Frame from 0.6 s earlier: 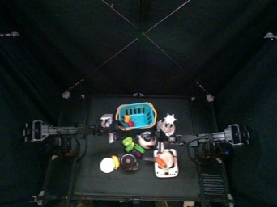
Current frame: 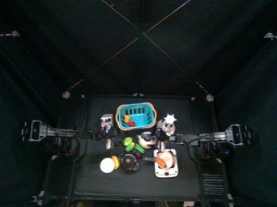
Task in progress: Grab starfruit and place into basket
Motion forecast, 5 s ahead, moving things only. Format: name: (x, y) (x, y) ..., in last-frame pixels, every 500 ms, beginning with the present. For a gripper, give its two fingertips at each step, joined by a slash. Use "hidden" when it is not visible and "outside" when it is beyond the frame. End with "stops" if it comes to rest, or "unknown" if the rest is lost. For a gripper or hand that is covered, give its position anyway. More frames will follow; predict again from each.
light green starfruit: (127, 141) (127, 141) (127, 140) (128, 140) (128, 139) (127, 138) (125, 137) (127, 128) (131, 115) (134, 114) (140, 116)
left gripper: (124, 137)/(122, 145) (127, 136)/(126, 144) (130, 135)/(129, 144) (132, 135)/(130, 143) (132, 136)/(131, 141) (129, 136)/(128, 140) (124, 135)/(123, 140) (128, 125)/(128, 130) (131, 113)/(132, 118) (134, 110)/(135, 117) (134, 109)/(136, 118)

